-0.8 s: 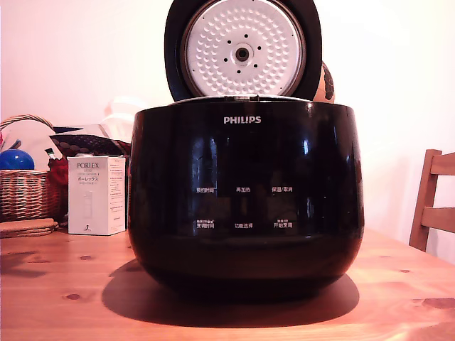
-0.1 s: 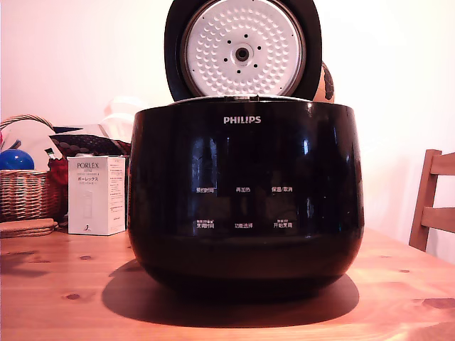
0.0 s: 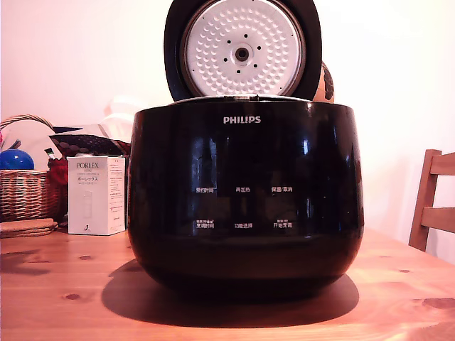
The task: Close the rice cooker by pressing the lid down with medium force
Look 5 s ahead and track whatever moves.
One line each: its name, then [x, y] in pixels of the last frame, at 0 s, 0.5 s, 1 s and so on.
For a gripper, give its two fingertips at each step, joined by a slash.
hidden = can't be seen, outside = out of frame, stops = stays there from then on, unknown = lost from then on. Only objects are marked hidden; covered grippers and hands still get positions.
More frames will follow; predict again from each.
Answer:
black rice cooker lid: [243, 47] [242, 46] [241, 46] [237, 45] [239, 45] [242, 43] [244, 47] [246, 47] [248, 47] [251, 57] [252, 73]
black robot gripper: outside outside outside outside [213, 34]/[220, 21] [229, 26]/[236, 14] [238, 18]/[245, 9] [223, 19]/[231, 10] [208, 20]/[216, 11] [191, 34]/[201, 26] [199, 57]/[209, 50]

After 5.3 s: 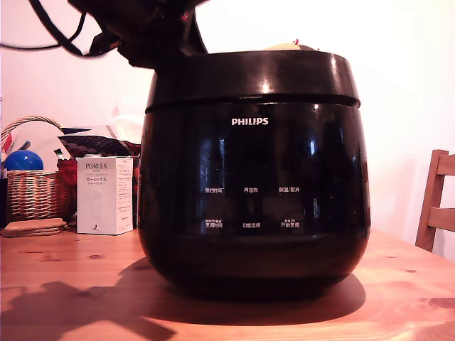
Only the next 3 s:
black robot gripper: [201, 65]/[212, 60] [204, 65]/[214, 60] [218, 63]/[228, 59] [222, 67]/[232, 63] outside outside outside

